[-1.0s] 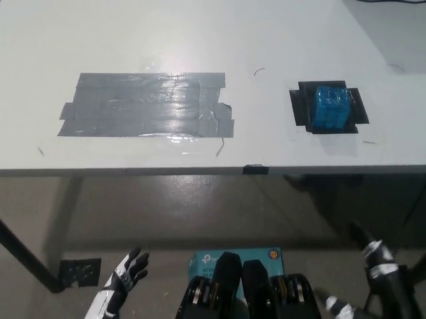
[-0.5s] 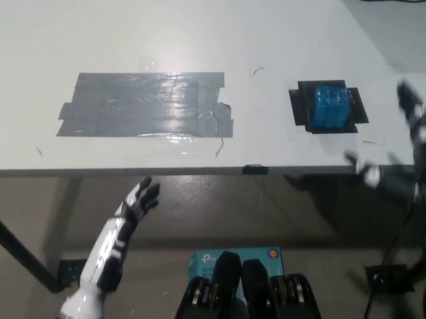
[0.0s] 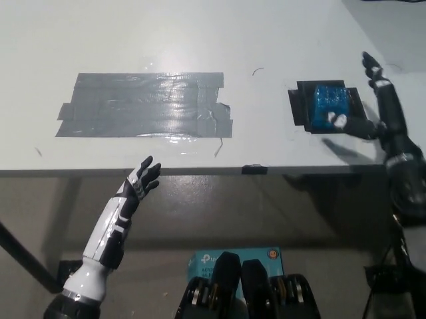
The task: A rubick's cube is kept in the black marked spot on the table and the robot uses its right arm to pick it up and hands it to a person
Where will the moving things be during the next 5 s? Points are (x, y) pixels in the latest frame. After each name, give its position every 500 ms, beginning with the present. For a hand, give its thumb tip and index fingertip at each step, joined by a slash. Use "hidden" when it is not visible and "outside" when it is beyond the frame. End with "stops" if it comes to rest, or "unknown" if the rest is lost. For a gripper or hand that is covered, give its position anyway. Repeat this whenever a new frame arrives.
blue Rubik's cube: (331, 107) (331, 107) (331, 107) (329, 99) (324, 87) (313, 54) (318, 3) (298, 1) (280, 23) (262, 49) (243, 12)
left robot hand: (127, 179)/(151, 157) (129, 173)/(152, 151) (130, 171)/(154, 150) (130, 170)/(154, 149) (128, 167)/(152, 145) (126, 162)/(149, 141) (124, 156)/(148, 134) (124, 156)/(148, 135) (128, 154)/(152, 132) (128, 151)/(152, 129) (129, 145)/(153, 123)
right robot hand: (328, 116)/(365, 53) (308, 122)/(343, 72) (309, 114)/(340, 68) (309, 97)/(335, 69) (303, 80)/(323, 60) (291, 45)/(326, 18) (302, 1)/(346, 0) (285, 0)/(326, 0) (258, 18)/(294, 0) (240, 40)/(267, 16) (240, 65)/(268, 28)
human hand: outside outside outside outside outside outside (230, 33)/(250, 85) (226, 77)/(256, 123) (229, 47)/(261, 82) (247, 34)/(248, 75) outside

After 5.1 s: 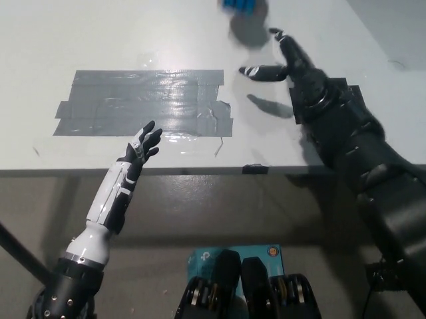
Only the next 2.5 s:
left robot hand: (129, 144)/(153, 122) (130, 145)/(154, 124) (132, 152)/(154, 132) (136, 173)/(157, 154) (138, 219)/(162, 195) (128, 222)/(152, 197)
right robot hand: (240, 70)/(270, 30) (265, 30)/(308, 5) (288, 128)/(328, 76) (303, 227)/(341, 159) (284, 285)/(329, 200) (283, 285)/(324, 195)

